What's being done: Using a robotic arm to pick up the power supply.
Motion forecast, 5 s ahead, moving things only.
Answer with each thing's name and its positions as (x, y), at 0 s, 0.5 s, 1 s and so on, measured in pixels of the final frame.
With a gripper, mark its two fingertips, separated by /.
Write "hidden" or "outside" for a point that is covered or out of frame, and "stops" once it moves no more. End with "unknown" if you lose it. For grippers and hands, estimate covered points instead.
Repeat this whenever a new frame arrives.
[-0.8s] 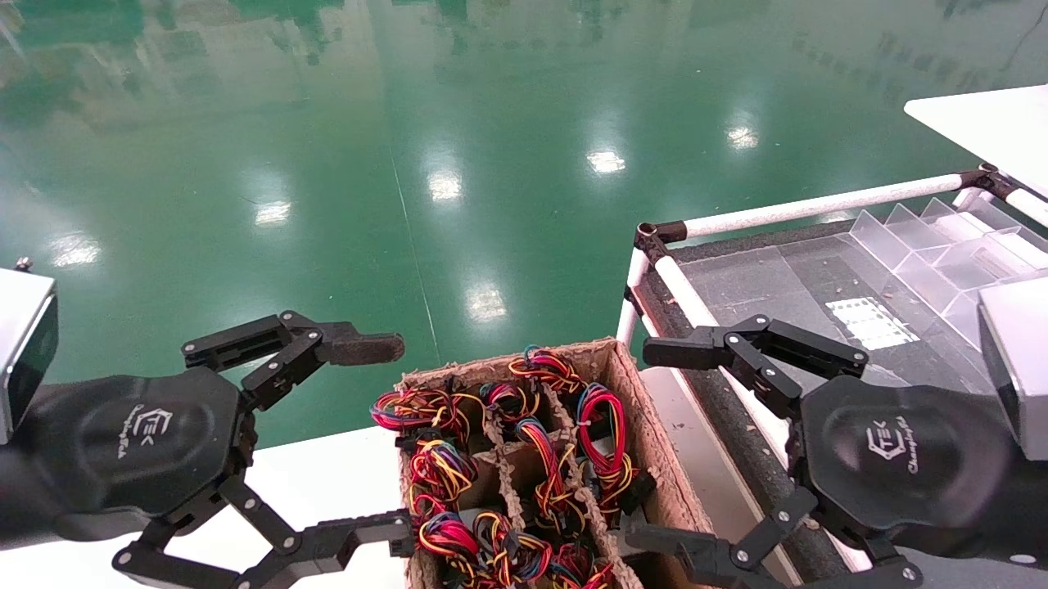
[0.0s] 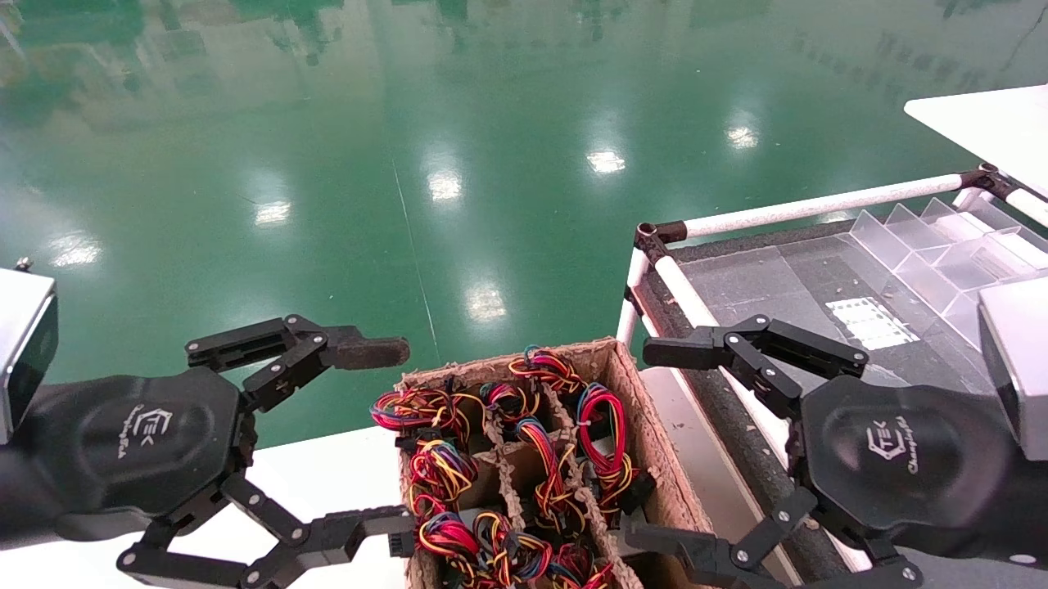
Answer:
robot's left gripper: (399, 526)/(404, 349) (416, 497)/(418, 367) (432, 454)/(432, 399) (434, 432)/(434, 419) (434, 435)/(434, 416) (428, 466)/(428, 389) (410, 509)/(413, 359) (397, 529)/(402, 348) stops
robot's right gripper: (633, 532)/(642, 386) (633, 532)/(642, 386) (633, 532)/(642, 386) (633, 532)/(642, 386) (636, 518)/(646, 379) (647, 452)/(668, 365) (629, 466)/(646, 395) (603, 466)/(615, 398) (592, 453)/(602, 401) (589, 445)/(594, 421) (589, 400)/(591, 394)

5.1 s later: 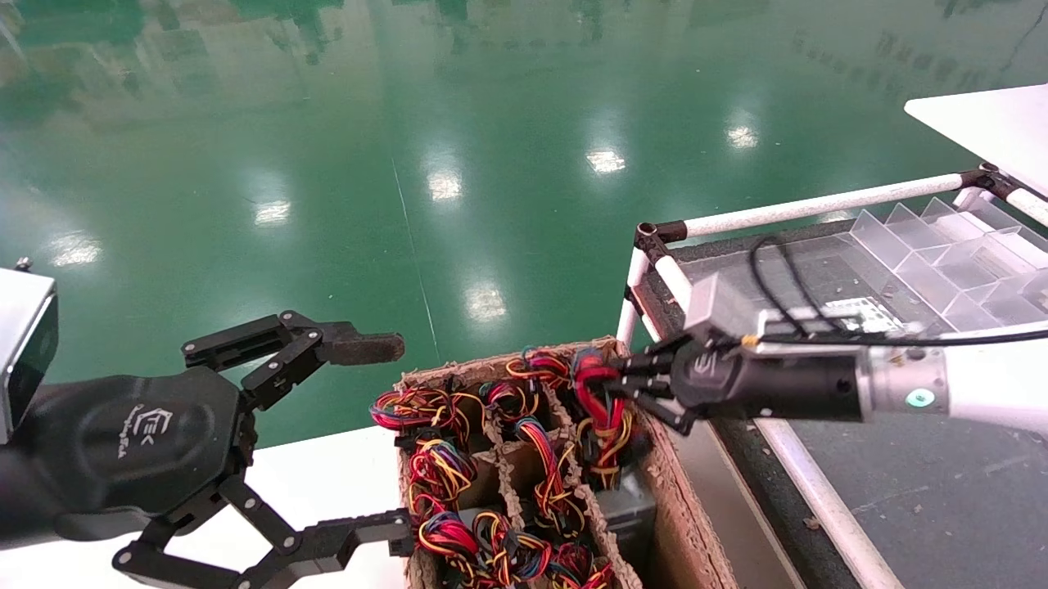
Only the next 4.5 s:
gray power supply with colored cables: (616, 471) (652, 361) (688, 250) (771, 209) (793, 209) (760, 209) (731, 212) (710, 206) (704, 210) (705, 213)
robot's right gripper: (591, 384)/(592, 378) (624, 264)/(626, 259) (705, 121)/(708, 116) (789, 83)/(793, 79) (803, 107)/(807, 103) (770, 109)/(773, 106) (724, 118)/(728, 115) (695, 117)/(698, 113) stops

